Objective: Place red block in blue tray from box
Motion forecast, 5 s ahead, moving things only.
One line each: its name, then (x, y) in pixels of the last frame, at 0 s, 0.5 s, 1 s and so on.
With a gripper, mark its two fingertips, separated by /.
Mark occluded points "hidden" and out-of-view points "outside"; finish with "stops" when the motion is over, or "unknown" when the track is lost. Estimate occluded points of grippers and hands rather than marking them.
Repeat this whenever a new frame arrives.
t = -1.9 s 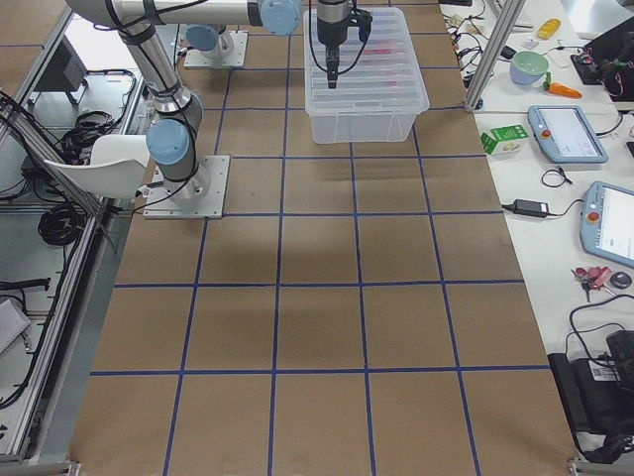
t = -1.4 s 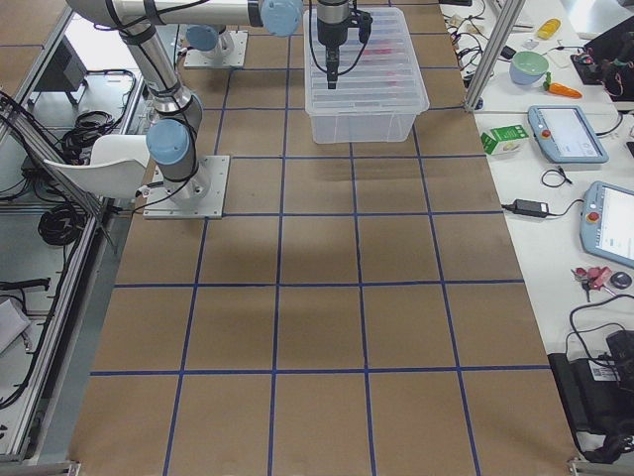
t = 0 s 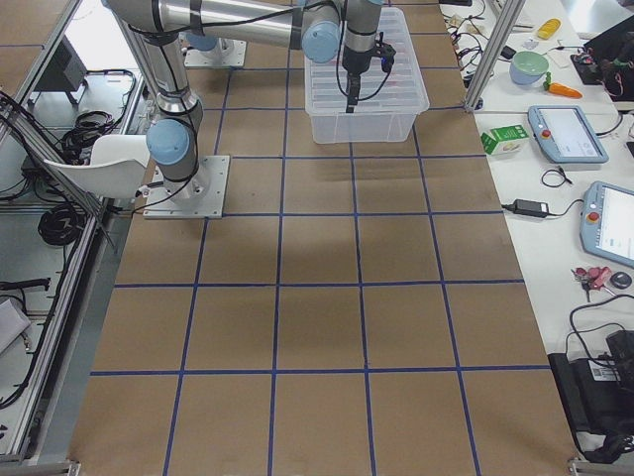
clear plastic box lid: (361, 59) (361, 59) (361, 59) (361, 59) (362, 61) (362, 63) (364, 72) (365, 82) (367, 92) (368, 98) (368, 100)
robot's left gripper: outside outside outside outside outside outside outside outside outside (335, 5)/(335, 18) (334, 22)/(334, 35)
robot's right gripper: (349, 94)/(349, 113) (357, 100)/(358, 119) (360, 105)/(361, 125) (360, 107)/(360, 127) (360, 109)/(360, 129) (363, 113)/(363, 133) (367, 123)/(366, 144) (369, 137)/(366, 158) (369, 149)/(367, 170) (368, 158)/(367, 180) (372, 156)/(371, 178)

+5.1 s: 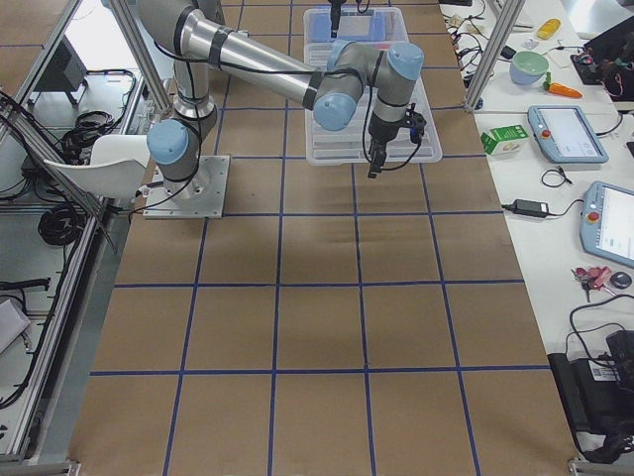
robot's left gripper: (334, 23)/(334, 36) (331, 34)/(331, 46) (330, 42)/(329, 54) (332, 47)/(331, 60) (333, 52)/(333, 64) (334, 57)/(334, 62) (336, 49)/(336, 54) (338, 25)/(338, 30) outside/(343, 4) outside outside
robot's right gripper: (372, 155)/(372, 177) (373, 133)/(372, 157) (375, 128)/(374, 152) (375, 124)/(373, 148) (366, 119)/(364, 142) (354, 108)/(352, 130) (350, 107)/(347, 130) (351, 102)/(348, 125) (351, 106)/(348, 129) (375, 132)/(374, 155) (379, 161)/(377, 185)

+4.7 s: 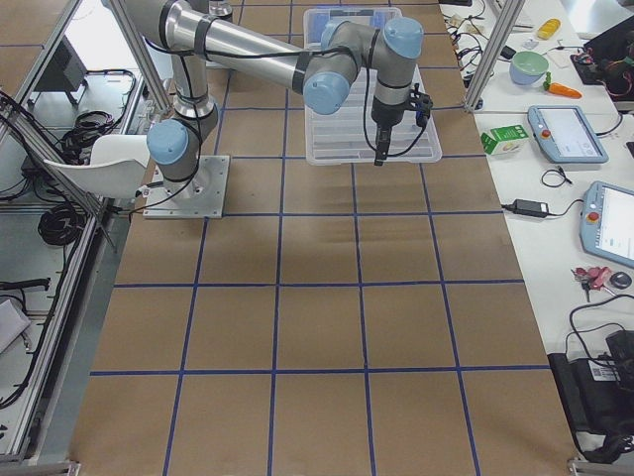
clear plastic box lid: (369, 100) (369, 100) (368, 100) (366, 95) (365, 88) (364, 79) (363, 67) (362, 61) stops
robot's left gripper: outside (345, 1)/(343, 5) (344, 12)/(343, 16) (344, 10)/(343, 17) outside/(343, 1) outside outside outside outside stops
robot's right gripper: (380, 140)/(378, 163) (378, 166)/(376, 190) (374, 171)/(372, 195) (370, 163)/(370, 187) (370, 155)/(371, 178) (370, 141)/(371, 163) (369, 125)/(368, 145) (368, 118)/(367, 137) (367, 99)/(366, 118) (338, 70)/(337, 90) (331, 67)/(330, 87)

